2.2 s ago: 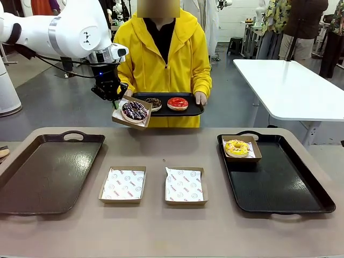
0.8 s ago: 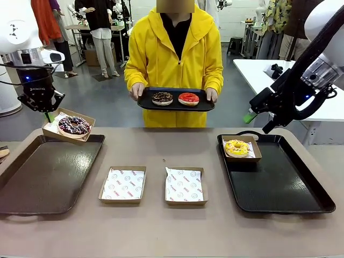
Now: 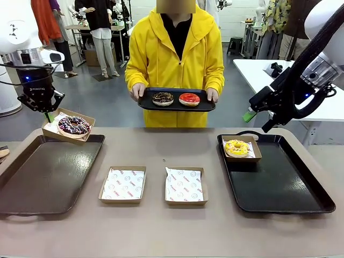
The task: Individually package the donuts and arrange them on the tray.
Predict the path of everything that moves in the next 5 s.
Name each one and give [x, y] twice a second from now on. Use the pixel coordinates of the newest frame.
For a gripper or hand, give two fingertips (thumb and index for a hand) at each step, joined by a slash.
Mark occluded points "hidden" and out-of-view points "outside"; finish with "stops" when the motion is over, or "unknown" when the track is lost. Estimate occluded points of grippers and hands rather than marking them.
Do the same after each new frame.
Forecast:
chocolate donut with white drizzle: [74, 127] [71, 133] [71, 139] [71, 145] [72, 144] [72, 144] [75, 144] [76, 146] [78, 145] [80, 146] [81, 147]
paper-lined cardboard box: [69, 126] [66, 132] [66, 138] [66, 144] [67, 143] [68, 143] [70, 144] [72, 145] [74, 144] [76, 146] [77, 148]
robot's left gripper: [51, 122]/[50, 122] [47, 130]/[46, 130] [49, 140]/[49, 140] [50, 141]/[50, 141] [51, 140]/[51, 140] [51, 140]/[51, 140] [54, 140]/[54, 140] [56, 142]/[56, 142] [59, 140]/[59, 140] [68, 141]/[60, 141] [70, 141]/[57, 141]
robot's right gripper: [263, 132]/[245, 122] [237, 148]/[212, 146] [230, 159]/[205, 159] [223, 162]/[198, 162] [220, 164]/[194, 164] [220, 164]/[195, 164] [218, 179]/[191, 181] [218, 184]/[191, 186] [217, 187]/[191, 188] [215, 189]/[193, 189] [209, 192]/[196, 191]

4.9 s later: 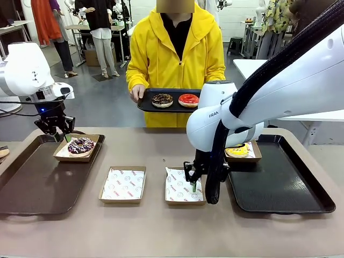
paper-lined cardboard box: [186, 186] [185, 186] [184, 185] [186, 172] [193, 131] [189, 120] [183, 112] stops
red glazed donut: [189, 101] [189, 101] [188, 100] [186, 99] [186, 97] [184, 97] [182, 98] [179, 100] [176, 102] [177, 107] [178, 113]
hand on the left: [141, 98]/[138, 103] [141, 98]/[137, 103] [140, 98]/[137, 102] [139, 95]/[135, 101] [137, 92]/[134, 99] [153, 95]/[155, 98] [175, 99]/[184, 98] [171, 103]/[179, 103] [166, 106]/[174, 108] [160, 97]/[161, 101] [152, 85]/[147, 92]
robot's left gripper: [68, 141]/[60, 142] [72, 139]/[54, 140] [73, 138]/[51, 138] [69, 127]/[48, 132] [36, 112]/[22, 127] outside outside stops
robot's right gripper: [212, 191]/[194, 190] [205, 192]/[200, 191] [202, 191]/[201, 191] [208, 176]/[207, 176] [216, 134]/[215, 134] [205, 114]/[205, 114] [201, 113]/[200, 113] stops

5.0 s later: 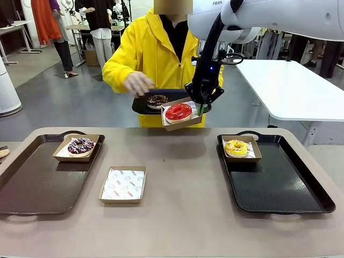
paper-lined cardboard box: [182, 114] [182, 114] [182, 114] [182, 114] [182, 114] [186, 114] [213, 116] [253, 137] [260, 146] [266, 153] [268, 154]
red glazed donut: [178, 113] [178, 113] [178, 113] [178, 113] [178, 113] [183, 113] [209, 116] [247, 137] [255, 147] [261, 154] [262, 155]
chocolate donut with sprinkles: [157, 102] [152, 104] [147, 105] [149, 104] [153, 103] [157, 101] stops
small black serving tray: [171, 102] [166, 103] [161, 105] [163, 104] [167, 103] [172, 102] stops
hand on the left: [152, 85]/[147, 92] [126, 99]/[126, 107] [124, 102]/[121, 106] [126, 101]/[123, 105] [130, 99]/[128, 104] [135, 98]/[132, 102] stops
hand on the right: [206, 98]/[210, 102] [201, 100]/[205, 104] [196, 101]/[200, 105] [198, 100]/[202, 104] [202, 99]/[206, 103] [206, 98]/[211, 102] [208, 98]/[213, 102] stops
robot's left gripper: outside outside outside outside outside outside outside [47, 117]/[28, 135] [81, 138]/[57, 149] [95, 145]/[71, 151] [93, 147]/[69, 153]
robot's right gripper: [200, 114]/[199, 114] [200, 114]/[199, 114] [200, 114]/[199, 114] [200, 114]/[199, 114] [200, 114]/[199, 114] [200, 114]/[200, 114] [231, 113]/[230, 113] [276, 139]/[275, 139] [286, 154]/[286, 154] stops

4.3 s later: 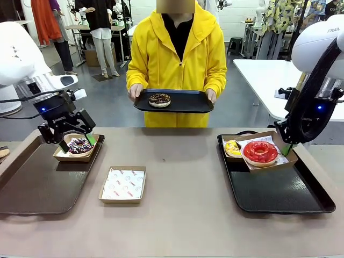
paper-lined cardboard box: [265, 152] [267, 153] [269, 154] [271, 159] [275, 169] [280, 175] [279, 176] [279, 176] [278, 176] [276, 178] [273, 177]
red glazed donut: [260, 154] [262, 155] [263, 156] [265, 161] [270, 171] [274, 177] [274, 178] [274, 177] [273, 178] [271, 179] [269, 179]
robot's left gripper: [92, 145]/[68, 152] [93, 146]/[69, 152] [93, 146]/[69, 152] [104, 150]/[79, 151] [109, 151]/[84, 148] [117, 155]/[91, 151] [117, 155]/[91, 152] [119, 155]/[93, 153] [118, 165]/[91, 167] [118, 172]/[90, 174] [117, 175]/[89, 175]
robot's right gripper: [286, 154]/[285, 154] [286, 153]/[285, 153] [286, 154]/[286, 154] [293, 165]/[293, 165] [295, 173]/[294, 173] [300, 180]/[300, 180] [300, 180]/[300, 180] [299, 179]/[299, 179] [299, 179]/[298, 179] [296, 182]/[296, 182] [292, 182]/[292, 182]

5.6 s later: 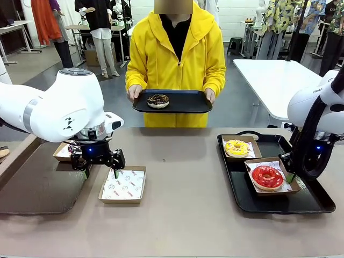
paper-lined cardboard box: [124, 185] [124, 185] [124, 185] [124, 185] [125, 184] [128, 164] [132, 136] [137, 127] [139, 124] stops
chocolate donut with sprinkles: [158, 101] [159, 100] [159, 100] [160, 100] [160, 99] [159, 98] [158, 97] [156, 96] [156, 97] [153, 105] [149, 113]
hand on the left: [135, 97]/[133, 102] [136, 97]/[133, 102] [137, 97]/[134, 102] [137, 96]/[135, 101] [138, 95]/[135, 100] [138, 94]/[135, 100] [141, 90]/[137, 97] [159, 80]/[155, 88] [165, 94]/[160, 99] [163, 107]/[156, 110] [159, 118]/[151, 120]
robot's left gripper: [116, 177]/[89, 177] [117, 182]/[96, 181] [115, 185]/[100, 184] [110, 186]/[106, 186] [108, 186]/[108, 186] [109, 168]/[109, 168] [114, 135]/[114, 135] [120, 124]/[120, 124] [123, 121]/[123, 121] stops
robot's right gripper: [290, 182]/[290, 182] [293, 182]/[287, 182] [303, 182]/[280, 179] [303, 182]/[280, 179] [306, 181]/[279, 178] [320, 175]/[293, 164] outside outside outside stops

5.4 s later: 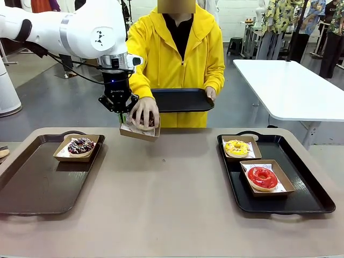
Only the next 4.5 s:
paper-lined cardboard box: [140, 125] [140, 127] [140, 127] [110, 137] [73, 149] [36, 161] [35, 161] [40, 164] [49, 177] [51, 180]
chocolate donut with sprinkles: [145, 120] [144, 125] [144, 126] [116, 136] [80, 148] [45, 160] [45, 161] [50, 163] [58, 175] [59, 178]
small black serving tray: [175, 101] [171, 101] [168, 103] [167, 104] [167, 104] [166, 105] [197, 97] [218, 88] [234, 82] [259, 84]
hand on the left: [156, 126]/[146, 128] [153, 106]/[149, 110] [137, 100]/[134, 104] [131, 101]/[129, 105] [130, 101]/[127, 106] [128, 102]/[126, 107] [168, 98]/[166, 103] [198, 91]/[196, 95] [231, 89]/[226, 92] [266, 92]/[261, 95]
hand on the right: [209, 97]/[213, 101] [206, 98]/[211, 102] [203, 101]/[207, 104] [202, 101]/[206, 104] [201, 101]/[205, 104] [200, 100]/[204, 103] [220, 88]/[225, 89] [228, 78]/[236, 78] [231, 71]/[239, 70] [243, 73]/[250, 72]
robot's left gripper: [123, 122]/[123, 122] [123, 122]/[123, 122] [123, 122]/[123, 122] [107, 120]/[107, 120] [36, 140]/[36, 140] [14, 156]/[13, 156] [13, 156]/[13, 156] [19, 160]/[19, 160] [29, 172]/[28, 172] [33, 174]/[30, 174]

